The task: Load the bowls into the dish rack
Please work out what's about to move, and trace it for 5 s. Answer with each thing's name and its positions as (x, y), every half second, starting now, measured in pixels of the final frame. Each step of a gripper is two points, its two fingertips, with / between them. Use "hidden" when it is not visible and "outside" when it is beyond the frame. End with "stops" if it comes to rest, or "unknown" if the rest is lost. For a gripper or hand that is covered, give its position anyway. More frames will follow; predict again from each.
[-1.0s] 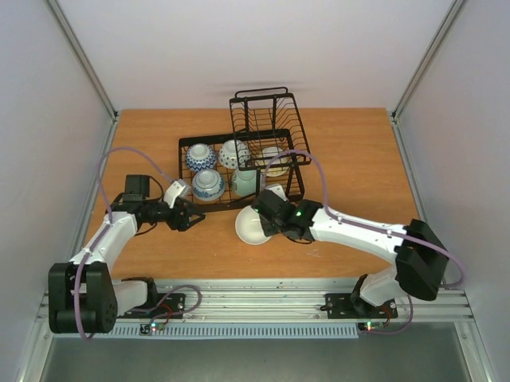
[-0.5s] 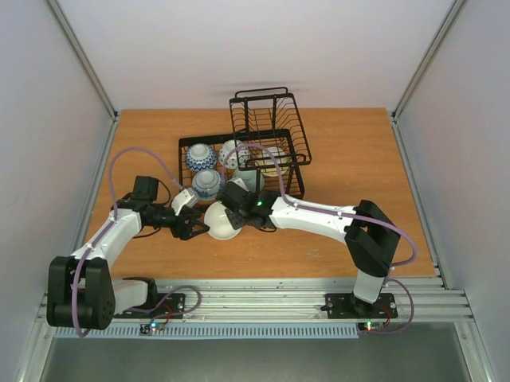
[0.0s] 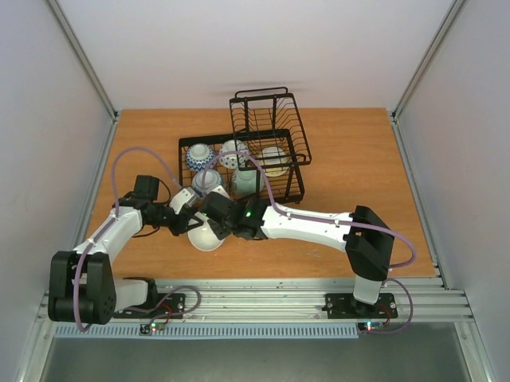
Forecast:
plain white bowl: (206, 232) (205, 235) (204, 236) (204, 236) (204, 235) (216, 232) hidden (198, 172) (204, 158) (209, 150) (213, 147)
robot's left gripper: (202, 219)/(204, 222) (204, 220)/(205, 220) (205, 221)/(205, 222) (205, 221)/(205, 222) (204, 219)/(204, 220) (200, 209)/(208, 221) (180, 186)/(194, 196) (166, 187)/(182, 194) stops
robot's right gripper: (214, 213)/(215, 213) (207, 219)/(220, 208) (202, 240)/(220, 226) (201, 242)/(214, 231) (203, 240)/(215, 232) (209, 240)/(224, 225) (194, 214)/(209, 195) (188, 183)/(200, 165) (197, 167)/(206, 151) (201, 156)/(209, 141) (205, 152)/(212, 137)

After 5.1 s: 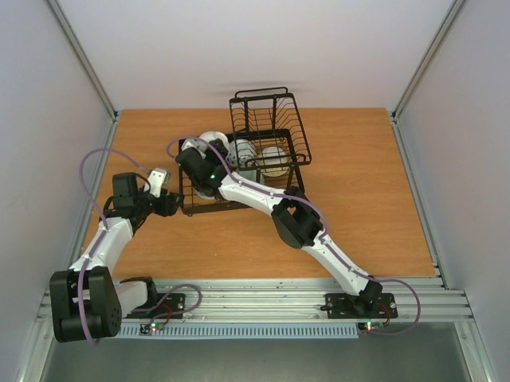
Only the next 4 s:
plain white bowl: (214, 146) (222, 146) (231, 151) (239, 157) (238, 157) (235, 159) (231, 163) stops
white bowl with dark dots: (242, 154) (249, 153) (257, 152) (265, 150) stops
yellow and white bowl: (274, 162) (277, 167) (277, 171) (277, 173) (277, 173) (277, 173) (277, 173) (278, 176) (280, 178)
robot's right gripper: (207, 152)/(214, 137) (215, 152)/(224, 137) (225, 158)/(234, 144) (232, 162)/(239, 147) (228, 166)/(239, 146) (227, 171)/(238, 149) (221, 172)/(233, 149) (217, 184)/(231, 160) (222, 223)/(243, 197)

